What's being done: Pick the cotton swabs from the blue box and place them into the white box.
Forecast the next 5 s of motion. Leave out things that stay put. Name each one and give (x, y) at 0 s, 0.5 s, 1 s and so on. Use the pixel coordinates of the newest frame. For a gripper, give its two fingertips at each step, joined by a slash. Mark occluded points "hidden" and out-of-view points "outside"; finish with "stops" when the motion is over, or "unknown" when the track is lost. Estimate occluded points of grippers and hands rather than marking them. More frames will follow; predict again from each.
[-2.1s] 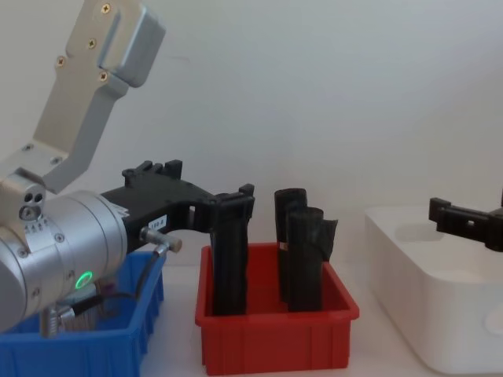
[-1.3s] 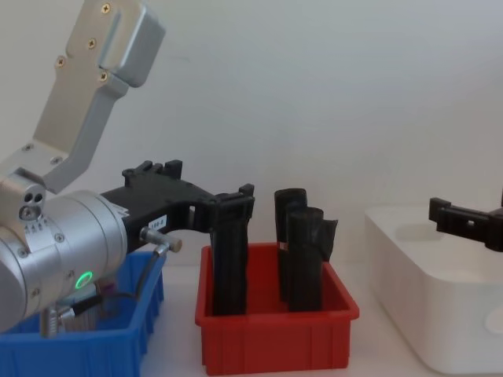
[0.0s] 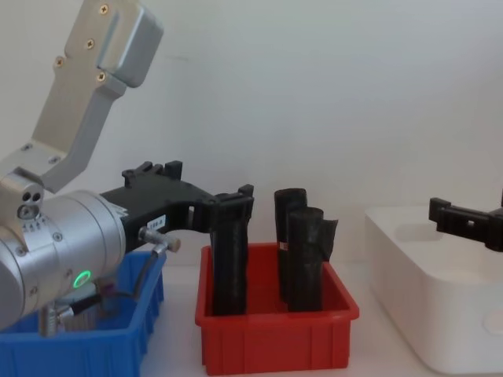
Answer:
clear swab jar with light blue lid: (75, 314) (75, 314) (75, 314) (75, 314) (75, 314) (75, 314) (75, 314) (78, 307) (92, 276) (124, 238) (179, 212)
left gripper: (174, 169)/(247, 194) (162, 181)/(230, 201) (112, 206)/(178, 221) (69, 232)/(134, 247) (53, 251)/(115, 267) (47, 270)/(107, 285) (53, 284)/(100, 296) (67, 283)/(97, 292) (81, 247)/(114, 257) (113, 203)/(149, 216) (168, 173)/(205, 188)

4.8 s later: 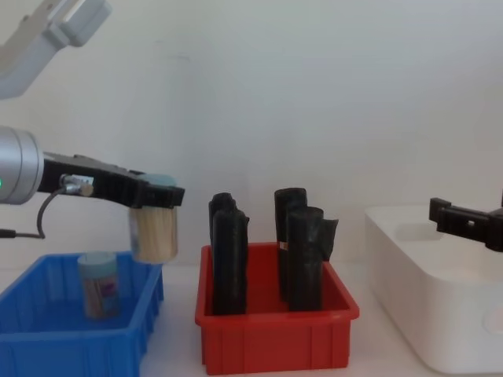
clear swab jar with light blue lid: (153, 219) (219, 201) (259, 192) (276, 188) (281, 188) (282, 187) (282, 187) (282, 187) (282, 187) (281, 185) (282, 181)
left gripper: (141, 181)/(179, 196) (208, 161)/(244, 176) (254, 151)/(286, 164) (273, 147)/(305, 159) (278, 145)/(310, 158) (280, 145)/(311, 157) (280, 145)/(311, 157) (280, 145)/(311, 157) (280, 145)/(311, 157) (279, 143)/(310, 156) (262, 143)/(317, 159)
right gripper: (436, 209)/(501, 197) (436, 209)/(501, 197) (432, 210)/(501, 198) (399, 221)/(466, 201) (343, 231)/(408, 201) (312, 229)/(370, 193) (290, 225)/(343, 190) (268, 220)/(321, 189) (255, 208)/(306, 186) (251, 203)/(288, 185) (251, 199)/(288, 181)

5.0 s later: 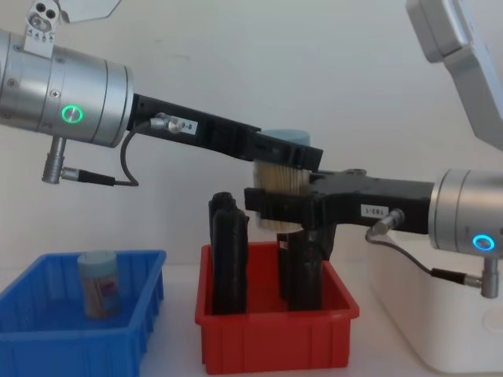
clear swab jar with light blue lid: (282, 181) (307, 186) (361, 193) (422, 203) (448, 248) (475, 292) (490, 319) stops
left gripper: (262, 143)/(317, 159) (266, 142)/(317, 159) (267, 142)/(317, 159) (267, 142)/(317, 159) (267, 142)/(317, 159) (267, 142)/(317, 159) (267, 142)/(317, 159) (267, 142)/(317, 159) (265, 144)/(316, 162) (254, 152)/(308, 175) (235, 157)/(293, 182)
right gripper: (251, 199)/(288, 181) (276, 201)/(313, 185) (331, 208)/(370, 194) (392, 209)/(432, 198) (422, 220)/(459, 212) (452, 231)/(487, 226) (472, 231)/(501, 228) (479, 204)/(501, 200) (485, 189)/(501, 182) (475, 195)/(501, 187) (462, 200)/(501, 190)

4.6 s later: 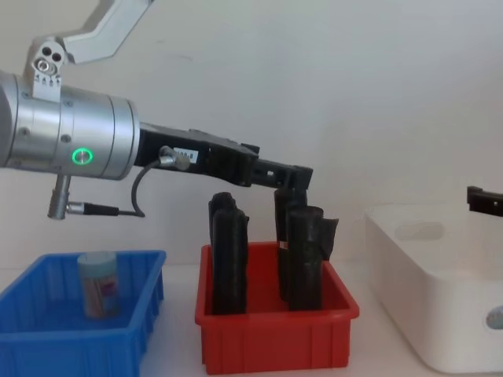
black bag roll with loose flap: (305, 265) (305, 265) (305, 265) (305, 265) (305, 265) (305, 265) (305, 265) (305, 265) (303, 265) (296, 265) (294, 235)
left gripper: (252, 153)/(307, 177) (230, 158)/(290, 183) (209, 163)/(273, 189) (188, 167)/(258, 194) (175, 168)/(248, 193) stops
right gripper: (473, 196)/(501, 188) (460, 201)/(501, 191) (446, 205)/(501, 194) (436, 209)/(501, 197) (434, 209)/(501, 198) (413, 216)/(479, 202) (362, 222)/(420, 205) (306, 222)/(359, 206) (276, 229)/(318, 213) (269, 231)/(300, 218) (269, 197)/(299, 187)

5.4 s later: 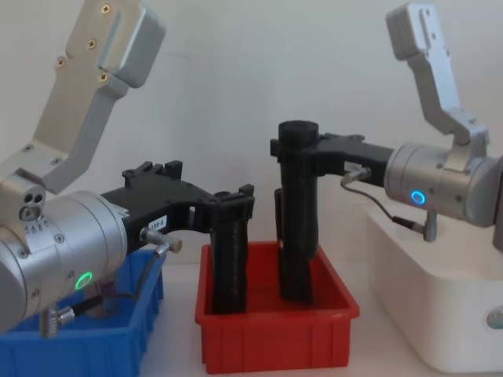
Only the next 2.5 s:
black bag roll with loose flap: (299, 190) (344, 160) (406, 167) (429, 247) (446, 289) (439, 297)
right gripper: (275, 148)/(307, 138) (319, 116)/(353, 108) (380, 123)/(415, 115) (391, 141)/(438, 130) (385, 149)/(442, 137) (385, 150)/(441, 139)

